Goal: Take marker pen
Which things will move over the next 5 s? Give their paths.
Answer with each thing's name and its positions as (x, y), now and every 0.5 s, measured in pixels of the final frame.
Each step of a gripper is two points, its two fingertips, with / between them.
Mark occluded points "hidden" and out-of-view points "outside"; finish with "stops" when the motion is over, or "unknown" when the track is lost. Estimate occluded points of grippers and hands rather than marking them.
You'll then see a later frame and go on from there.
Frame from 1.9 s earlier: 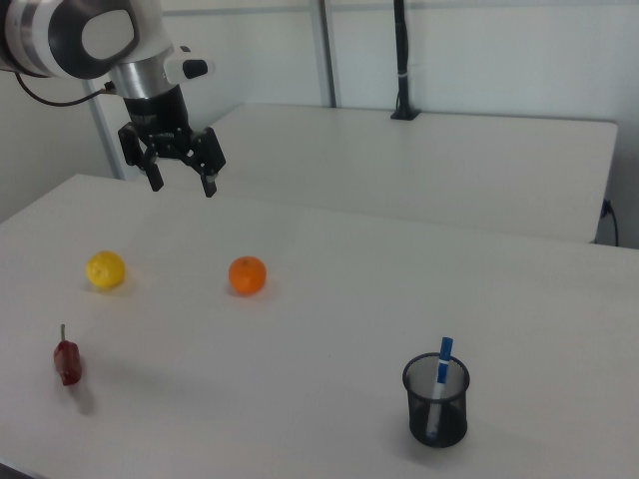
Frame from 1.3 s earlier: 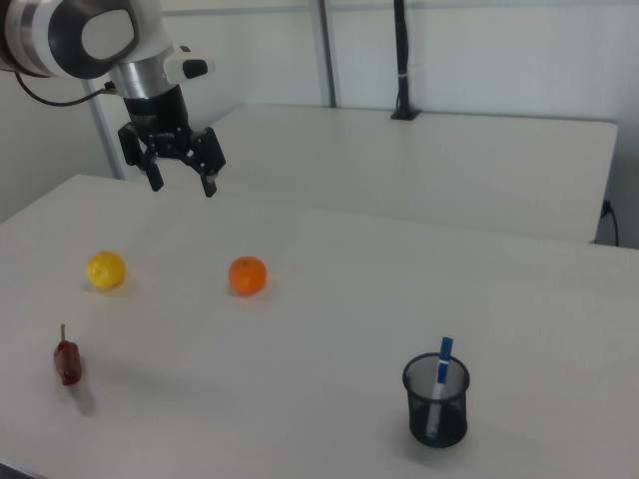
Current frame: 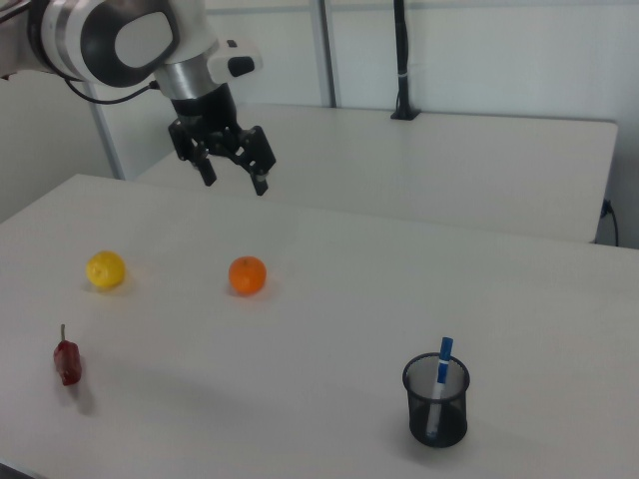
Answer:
blue and white marker pen: (439, 388) (439, 388) (439, 388) (439, 388) (439, 388) (439, 388) (439, 388) (439, 388) (420, 348) (398, 301) (375, 255)
gripper: (262, 192)/(215, 184) (341, 202)/(295, 190) (408, 241)/(362, 226) (435, 288)/(398, 277) (453, 321)/(418, 315) (462, 341)/(430, 335) (458, 345)/(439, 342) (459, 348)/(443, 345) (458, 342)/(448, 340) (463, 283)/(453, 281) (399, 210)/(389, 209)

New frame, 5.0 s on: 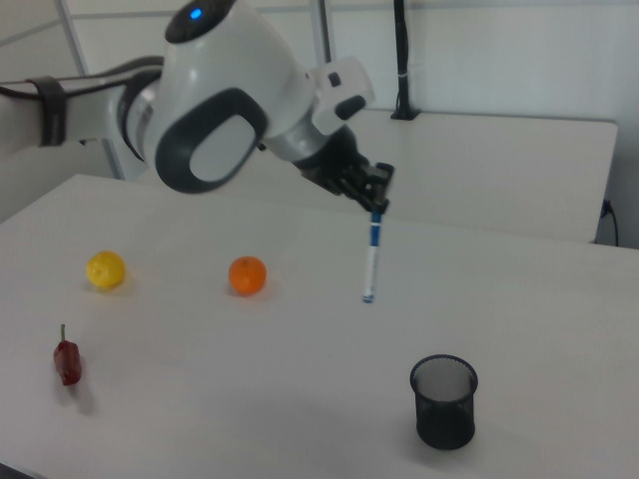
blue and white marker pen: (373, 250) (321, 268) (269, 286) (241, 304) (244, 318) (245, 323) (246, 327) stops
gripper: (389, 208)/(379, 207) (283, 201)/(274, 199) (253, 246)/(245, 244) (260, 278)/(253, 276) (263, 289)/(255, 287) (266, 299)/(258, 298) (275, 299)/(248, 294) (281, 282)/(242, 275) (257, 237)/(221, 221) (203, 193)/(169, 172) (204, 185)/(161, 171)

